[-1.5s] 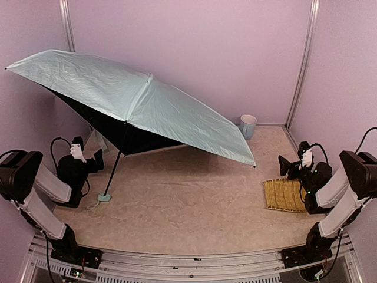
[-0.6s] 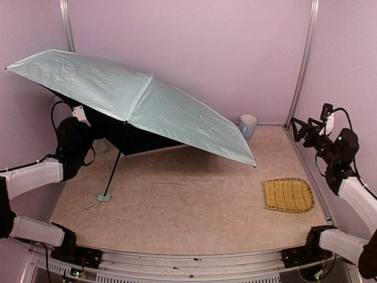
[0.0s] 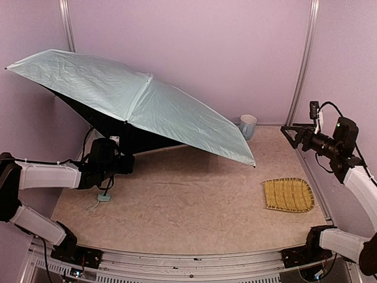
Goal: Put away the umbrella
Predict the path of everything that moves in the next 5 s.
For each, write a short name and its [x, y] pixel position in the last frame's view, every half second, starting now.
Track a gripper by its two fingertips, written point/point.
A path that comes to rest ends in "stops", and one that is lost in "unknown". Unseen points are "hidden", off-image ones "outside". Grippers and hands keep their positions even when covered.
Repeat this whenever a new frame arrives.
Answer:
mint green umbrella with black lining: [133, 111] [140, 98] [148, 84] [156, 75] [166, 80] [169, 82] [171, 86] [170, 93] [174, 100] [172, 76] [179, 80]
robot's left gripper: [119, 157]/[134, 158] [135, 163]/[136, 163] [155, 144]/[157, 144] [163, 141]/[165, 141] [169, 145]/[171, 145] [174, 149]/[176, 149] [175, 152]/[177, 152] [175, 157]/[177, 157] [167, 161]/[182, 165] [176, 162]/[184, 165] [186, 173]/[187, 173]
robot's right gripper: [282, 128]/[293, 125] [280, 130]/[290, 126] [296, 112]/[308, 108] [293, 128]/[298, 127] [227, 157]/[232, 153] [203, 112]/[210, 114] [177, 103]/[183, 106] [170, 103]/[171, 104] [173, 106]/[173, 107] [176, 83]/[176, 83] [178, 87]/[181, 89]

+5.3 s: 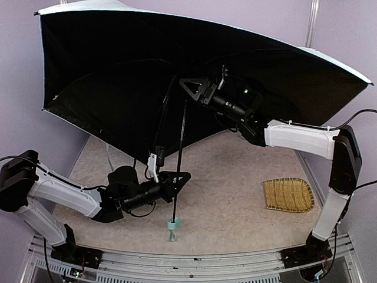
mint green umbrella with black lining: [181, 79] [181, 77] [181, 80] [182, 85] [182, 93] [181, 87] [171, 76] [169, 71] [178, 73] [178, 75] [179, 77]
robot's left gripper: [189, 175]/[190, 175] [191, 176]/[192, 177] [190, 176]/[192, 176] [184, 177]/[185, 178] [182, 178]/[183, 178] [187, 160]/[188, 161] [186, 154]/[187, 155] [188, 152]/[189, 153] stops
robot's right gripper: [182, 80]/[185, 84] [184, 81]/[186, 84] [186, 81]/[187, 82] [183, 87]/[184, 88] [182, 90]/[184, 91] [170, 114]/[172, 113] [169, 105]/[174, 103] [174, 72]/[180, 71] [176, 75]/[179, 75] [177, 72]/[179, 73] [179, 64]/[182, 67]

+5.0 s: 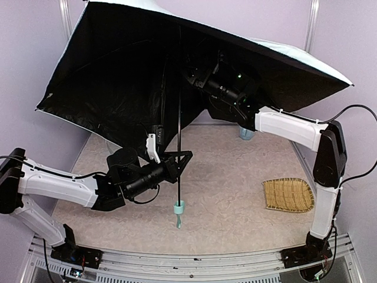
mint green umbrella with black lining: [179, 77] [180, 77] [179, 77] [184, 87] [188, 97] [188, 103] [189, 110] [191, 118] [193, 126] stops
robot's left gripper: [190, 153]/[191, 153] [188, 152]/[189, 152] [186, 151]/[187, 151] [186, 152]/[187, 152] [183, 163]/[184, 164] [186, 170]/[187, 171] [185, 170]/[186, 171] [182, 167]/[183, 168] stops
robot's right gripper: [179, 64]/[181, 67] [180, 66]/[183, 69] [179, 68]/[181, 70] [180, 70]/[181, 71] [185, 89]/[187, 88] [188, 101]/[190, 100] [187, 104]/[190, 103] [183, 105]/[186, 103] [187, 108]/[190, 105] [187, 105]/[191, 102] [185, 100]/[187, 98]

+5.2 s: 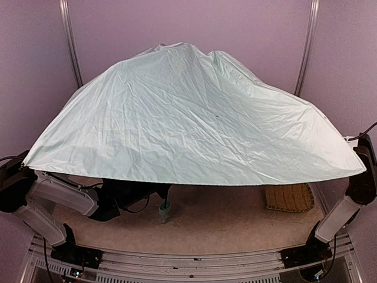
mint green umbrella with black lining: [192, 125] [176, 109] [174, 97] [174, 96] [177, 128] [181, 153] [185, 161] [200, 131] [208, 111] [209, 126] [197, 143]
robot's left gripper: [180, 166]/[181, 167] [178, 157]/[179, 157] [181, 157]/[183, 157] [181, 158]/[183, 159] [176, 162]/[177, 163] [179, 166]/[180, 167] [179, 152]/[185, 157] [170, 166]/[180, 175] [117, 156]/[129, 152] [89, 126]/[101, 118] [83, 128]/[96, 122]
robot's right gripper: [183, 102]/[185, 98] [178, 107]/[181, 102] [173, 80]/[177, 77] [171, 78]/[173, 78] [170, 90]/[172, 88] [169, 99]/[172, 96] [168, 105]/[171, 101] [185, 66]/[189, 64] [210, 33]/[214, 31] [205, 50]/[208, 48] [191, 61]/[194, 58]

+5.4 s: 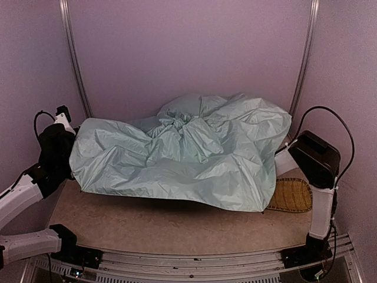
mint green umbrella with black lining: [188, 154] [205, 138] [222, 121] [240, 141] [240, 150] [221, 148] [213, 145] [229, 110] [196, 157] [185, 181] [185, 184]
robot's left gripper: [78, 129]/[92, 122] [79, 130]/[94, 124] [97, 129]/[113, 128] [81, 126]/[93, 121] [159, 158]/[172, 163] [190, 160]/[202, 167] [164, 167]/[179, 174] [127, 152]/[144, 153] [123, 150]/[140, 150] [133, 149]/[151, 154] [149, 143]/[165, 153]
robot's right gripper: [180, 155]/[182, 153] [184, 164]/[186, 162] [215, 99]/[218, 97] [228, 117]/[229, 113] [220, 127]/[220, 123] [200, 144]/[201, 140] [205, 148]/[207, 144] [227, 99]/[229, 94] [196, 166]/[196, 161] [188, 205]/[189, 190] [197, 207]/[201, 181]

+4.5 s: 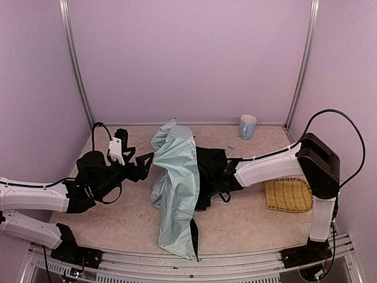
mint green umbrella with black lining: [184, 183] [185, 184] [185, 187] [187, 194] [186, 195] [186, 193] [185, 195] [182, 198] [178, 201] stops
robot's left gripper: [135, 149]/[153, 154] [150, 143]/[167, 154] [172, 147]/[187, 159] [182, 188]/[192, 201] [181, 183]/[194, 203] [172, 149]/[185, 170] [164, 138]/[182, 139] [176, 157]/[190, 160] [177, 142]/[192, 144] [176, 152]/[186, 158] [179, 150]/[180, 150]
robot's right gripper: [188, 207]/[189, 189] [198, 207]/[202, 181] [217, 172]/[225, 144] [196, 141]/[209, 131] [187, 153]/[197, 148] [211, 161]/[222, 157] [215, 171]/[225, 168] [208, 174]/[211, 173] [200, 172]/[200, 172] [197, 162]/[197, 162] [192, 163]/[192, 163]

